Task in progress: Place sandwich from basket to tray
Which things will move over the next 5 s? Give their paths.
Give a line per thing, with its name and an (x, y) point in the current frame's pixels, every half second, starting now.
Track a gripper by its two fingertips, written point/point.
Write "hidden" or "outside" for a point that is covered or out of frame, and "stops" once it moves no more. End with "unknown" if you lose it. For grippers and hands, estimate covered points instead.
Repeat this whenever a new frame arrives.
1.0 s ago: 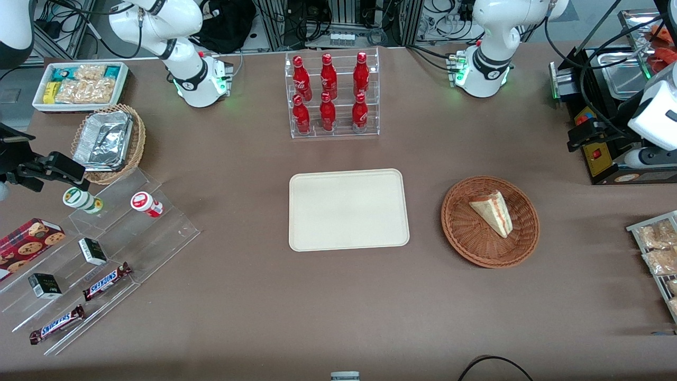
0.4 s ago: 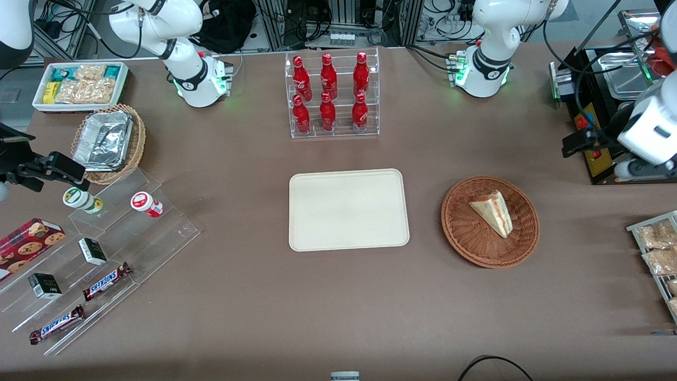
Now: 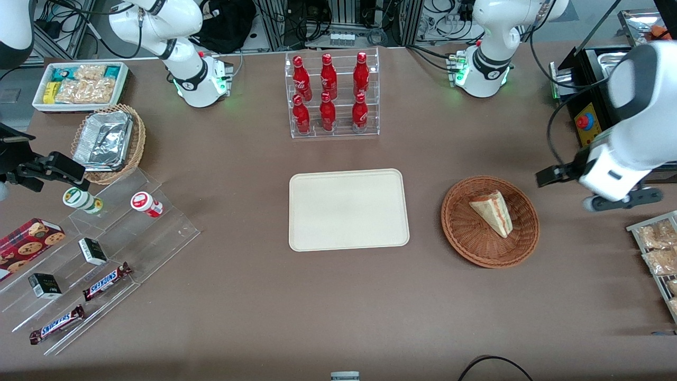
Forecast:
triangular sandwich: (493, 213) (493, 213) (493, 213) (493, 213) (494, 213) (492, 214) (487, 210) (424, 211) (372, 211) (357, 209) (353, 208)
gripper: (541, 183)/(577, 176) (519, 201)/(548, 186) (503, 204)/(526, 187) (487, 209)/(509, 192) (482, 208)/(502, 194) (493, 205)/(500, 200) (499, 195)/(503, 192) (415, 189)/(420, 188) (364, 194)/(368, 194) (354, 190)/(358, 190) (351, 194)/(355, 194)

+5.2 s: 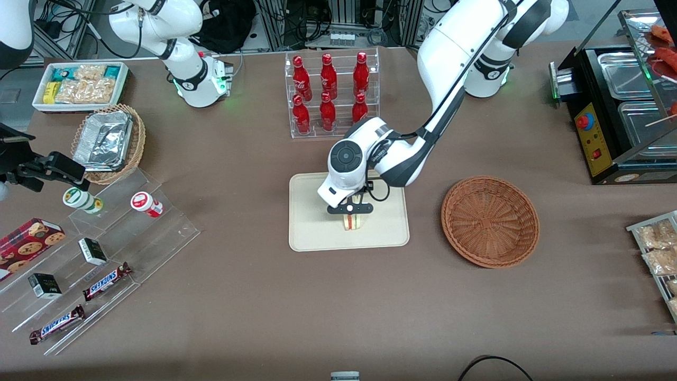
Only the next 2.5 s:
gripper: (348, 194)/(355, 194) (341, 193)/(367, 189) (399, 190)/(431, 176) (495, 165)/(534, 153) (568, 133)/(612, 130) (570, 136)/(615, 135)

